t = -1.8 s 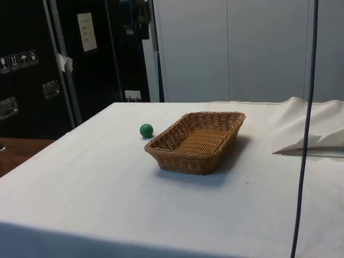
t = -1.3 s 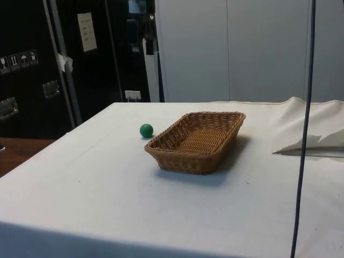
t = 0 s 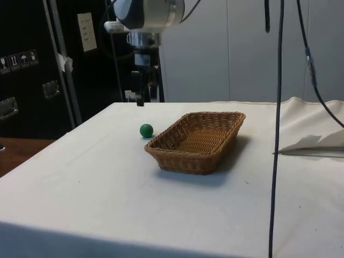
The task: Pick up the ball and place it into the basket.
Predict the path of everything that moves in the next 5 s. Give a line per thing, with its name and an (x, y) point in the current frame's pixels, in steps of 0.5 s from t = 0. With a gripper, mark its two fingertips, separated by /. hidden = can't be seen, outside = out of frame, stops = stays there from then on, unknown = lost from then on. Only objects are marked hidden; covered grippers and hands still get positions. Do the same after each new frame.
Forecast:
green ball: (146, 131) (146, 131) (146, 131) (146, 131) (142, 133) (143, 128) (146, 112) (148, 97) (155, 87) (166, 82) (177, 80)
black robot gripper: (140, 105)/(154, 99) (140, 121)/(154, 115) (139, 130)/(153, 123) (138, 133)/(151, 127) (139, 135)/(147, 131) (141, 130)/(148, 126) (144, 114)/(152, 111) (145, 99)/(153, 96) (152, 88)/(160, 86) (164, 83)/(171, 81) (176, 81)/(182, 79)

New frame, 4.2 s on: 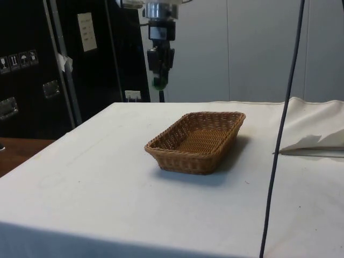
green ball: (159, 83) (171, 81) (181, 79) (191, 84) (203, 101) (205, 119) (206, 130) (199, 139) stops
black robot gripper: (157, 85)/(164, 83) (169, 82)/(176, 80) (181, 81)/(186, 78) (191, 86)/(195, 83) (202, 103)/(207, 100) (204, 122)/(209, 118) (205, 133)/(210, 128) (203, 133)/(213, 122) (192, 122)/(202, 113) (181, 108)/(191, 102) (167, 95)/(177, 90)

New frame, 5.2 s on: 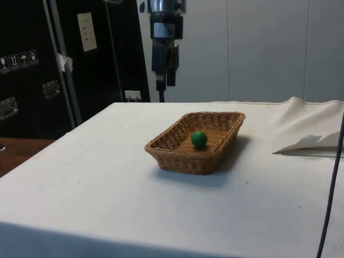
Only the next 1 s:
black robot gripper: (161, 90)/(171, 85) (152, 82)/(164, 77) (143, 75)/(157, 70)

